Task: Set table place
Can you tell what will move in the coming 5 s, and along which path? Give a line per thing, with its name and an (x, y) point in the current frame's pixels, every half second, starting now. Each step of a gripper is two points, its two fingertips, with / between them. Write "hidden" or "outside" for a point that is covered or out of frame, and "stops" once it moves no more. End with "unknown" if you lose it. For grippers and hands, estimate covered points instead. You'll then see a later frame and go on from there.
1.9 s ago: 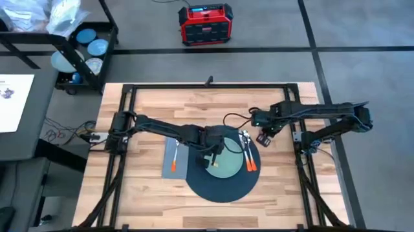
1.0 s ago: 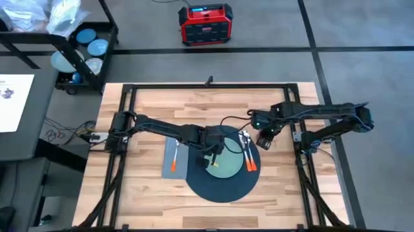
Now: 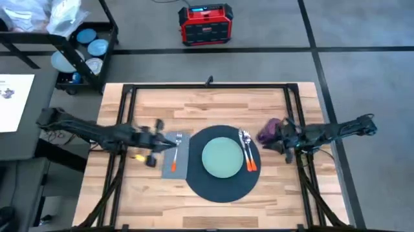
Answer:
purple plastic cup: (270, 131) (276, 129) (279, 132) (277, 131) (275, 132) (273, 126) (272, 128) (271, 133) (271, 136) stops
left gripper: (177, 146)/(177, 144) (163, 142)/(163, 140) stops

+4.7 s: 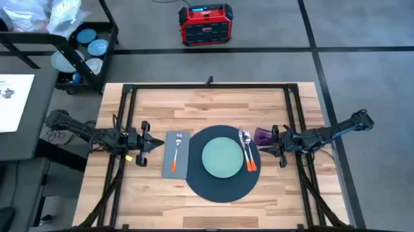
right gripper: (258, 150)/(258, 145) (258, 150)/(258, 145) (258, 150)/(258, 145) (258, 150)/(258, 145) (269, 131)/(269, 127) (276, 119)/(276, 114) (270, 123)/(268, 117) (260, 131)/(258, 126) (256, 136)/(255, 131) (257, 138)/(257, 131) (260, 142)/(261, 134)

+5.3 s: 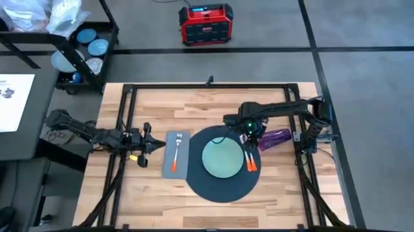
purple plastic cup: (274, 139) (277, 133) (277, 134) (276, 138) (264, 135) (257, 124) (257, 119) stops
right gripper: (259, 146)/(259, 139) (261, 139)/(260, 131) (256, 137)/(256, 131) (262, 142)/(260, 137) (256, 135)/(256, 130) (254, 123)/(257, 122) (254, 119)/(259, 120) (254, 119)/(259, 120) (254, 118)/(259, 119) stops

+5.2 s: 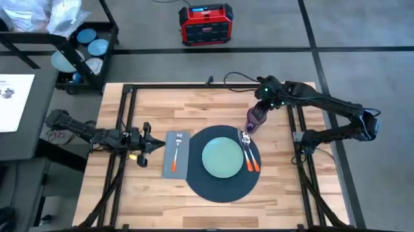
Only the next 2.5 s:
left gripper: (166, 144)/(166, 142) (166, 147)/(166, 145) (166, 150)/(166, 148) (168, 151)/(168, 150) stops
right gripper: (253, 115)/(261, 118) (260, 136)/(262, 136) (267, 158)/(264, 154) (268, 164)/(264, 160) (266, 161)/(263, 156) (266, 160)/(263, 155)

